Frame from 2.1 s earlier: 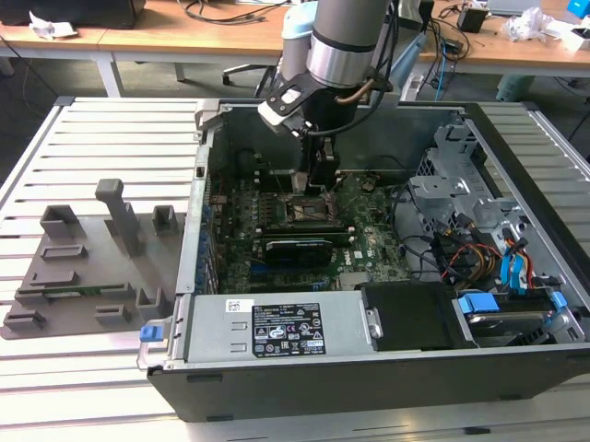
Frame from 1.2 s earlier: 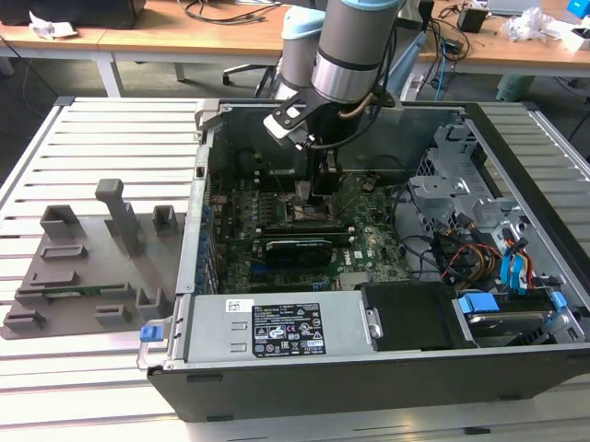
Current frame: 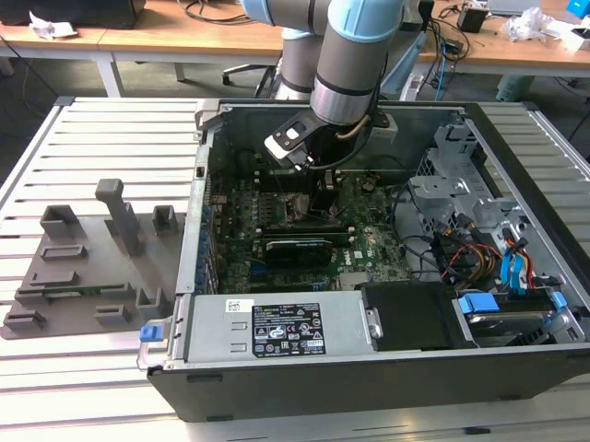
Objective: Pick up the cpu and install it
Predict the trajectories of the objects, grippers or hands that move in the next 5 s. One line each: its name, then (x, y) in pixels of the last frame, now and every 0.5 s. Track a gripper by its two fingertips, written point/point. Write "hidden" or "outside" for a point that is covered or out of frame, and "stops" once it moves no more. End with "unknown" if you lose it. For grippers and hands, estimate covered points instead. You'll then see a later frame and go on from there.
gripper: (312, 216)/(309, 198) (312, 218)/(309, 199) (311, 218)/(308, 200) (311, 219)/(308, 201) (311, 220)/(308, 201) (311, 220)/(308, 201) (311, 221)/(308, 199) (312, 215)/(309, 193) (311, 209)/(309, 196) (307, 203)/(307, 202) (305, 203)/(305, 203)

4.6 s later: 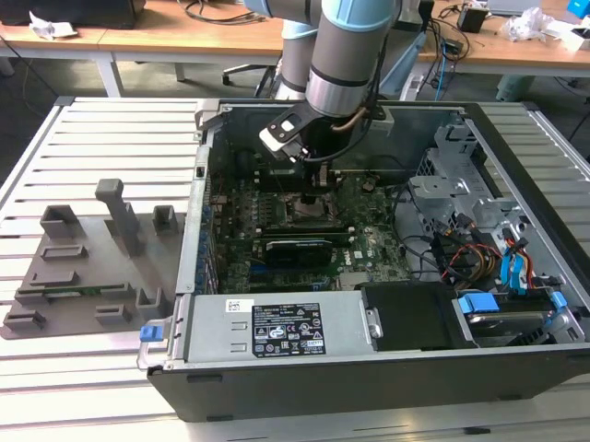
gripper: (307, 203)/(307, 202) (305, 204)/(305, 204) (305, 208)/(304, 208) (306, 209)/(306, 208) (309, 207)/(309, 207) (310, 199)/(310, 199) (312, 188)/(312, 188) (313, 178)/(313, 178) (313, 178)/(313, 178) (323, 179)/(323, 179) (326, 165)/(326, 164)

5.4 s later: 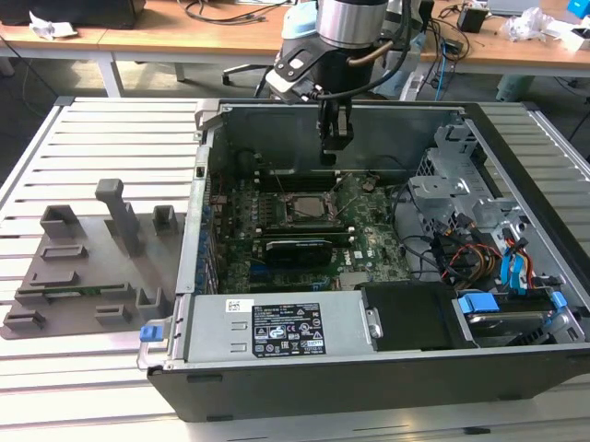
gripper: (326, 164)/(326, 164) (326, 164)/(326, 164) (326, 164)/(326, 164) (327, 164)/(327, 164) (339, 165)/(339, 165) (352, 166)/(352, 166) (357, 166)/(357, 166) (363, 169)/(363, 169) (365, 175)/(365, 174) (367, 180)/(367, 180) (365, 187)/(365, 187)

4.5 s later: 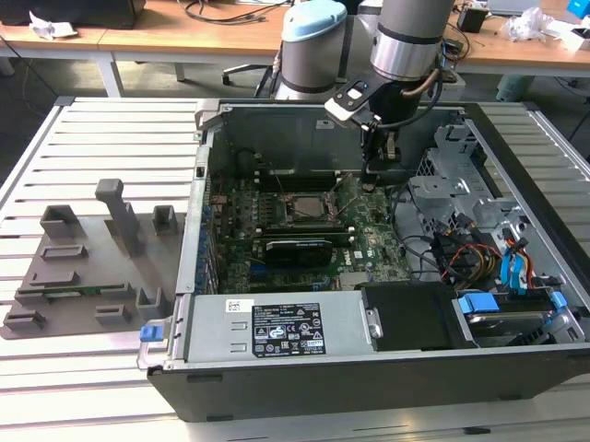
metal CPU socket load plate: (345, 195) (344, 195) (344, 194) (343, 194) (341, 193) (339, 193) (336, 192) (335, 192) (333, 192) stops
gripper: (367, 180)/(367, 180) (365, 187)/(365, 187) (362, 188)/(362, 187) (361, 188)/(361, 187) (358, 188)/(358, 188) (356, 188)/(356, 188) (355, 188)/(355, 188) (353, 188)/(353, 188) (350, 188)/(350, 188) (345, 188)/(345, 188) (342, 188)/(342, 188)

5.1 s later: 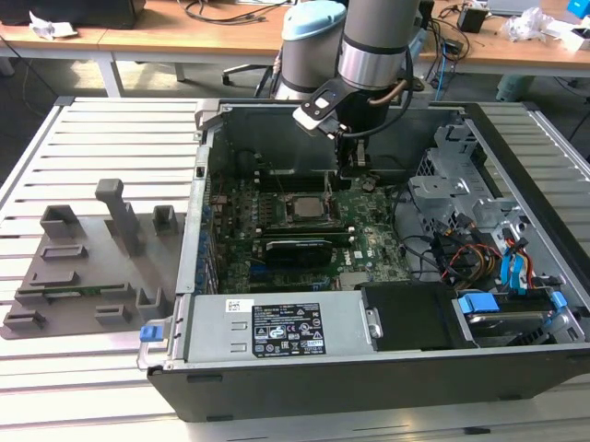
metal CPU socket load plate: (328, 192) (321, 197) (313, 202) (309, 205) stops
gripper: (341, 188)/(341, 188) (339, 188)/(339, 188) (336, 188)/(336, 188) (334, 188)/(334, 188) (332, 188)/(332, 188) (330, 188)/(330, 188) (327, 189)/(327, 188) (323, 191)/(323, 191) (315, 192)/(315, 192) (312, 193)/(312, 193) (309, 194)/(309, 194)

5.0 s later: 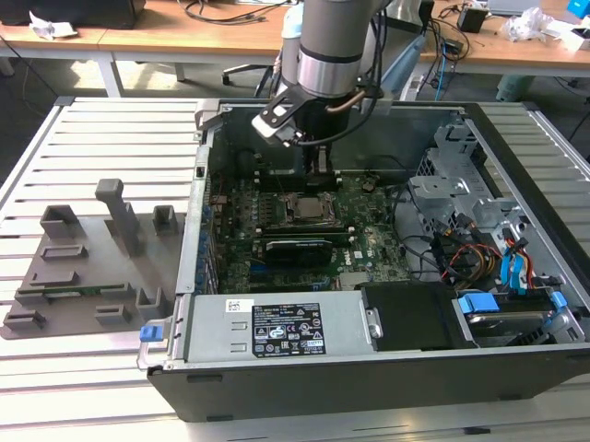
gripper: (309, 194)/(309, 194) (308, 195)/(308, 195) (303, 198)/(303, 198) (300, 202)/(300, 201) (298, 206)/(298, 206) (297, 209)/(296, 209) (299, 210)/(299, 210) (307, 210)/(307, 209) (308, 204)/(308, 204) (309, 193)/(309, 193) (310, 185)/(310, 184)

